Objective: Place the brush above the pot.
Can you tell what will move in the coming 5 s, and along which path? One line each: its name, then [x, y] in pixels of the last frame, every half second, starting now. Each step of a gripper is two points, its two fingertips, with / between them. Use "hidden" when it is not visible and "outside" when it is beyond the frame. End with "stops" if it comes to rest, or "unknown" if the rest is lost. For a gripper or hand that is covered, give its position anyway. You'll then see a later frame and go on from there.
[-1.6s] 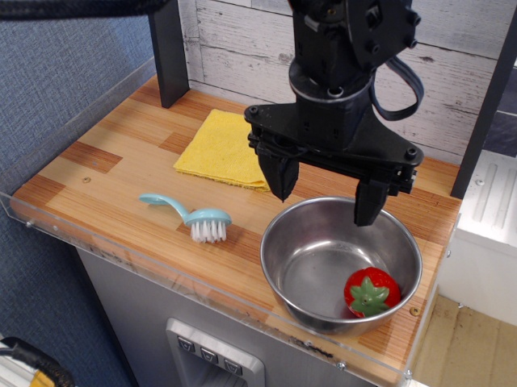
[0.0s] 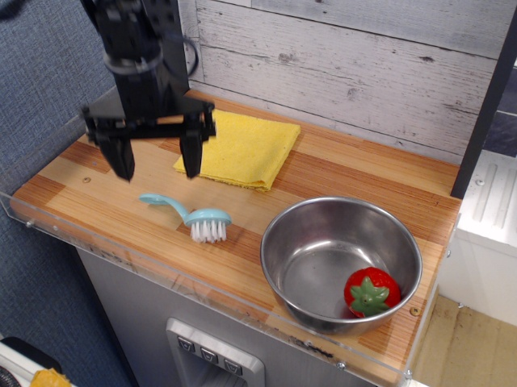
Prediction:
light blue brush: [191, 217] [184, 226] [178, 235] [175, 237] [170, 212] [234, 167] [343, 126] [378, 158] [350, 176] [337, 194] [335, 193]
black robot gripper: [128, 180]/[192, 177] [134, 206]/[198, 204] [140, 232]/[203, 230] [151, 239]/[197, 237] [157, 209]/[186, 208] [222, 166]/[250, 165] [330, 128]/[355, 127] [365, 158]/[392, 157] [336, 179]/[367, 180] [321, 184]/[374, 183] [314, 130]/[381, 127]

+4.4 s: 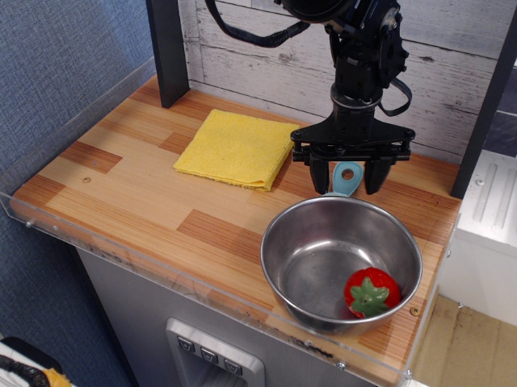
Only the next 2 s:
black robot gripper: [322, 193]/[372, 193] [316, 143]/[382, 140] [305, 81]/[379, 76] [254, 74]/[320, 75] [232, 56]/[304, 71]

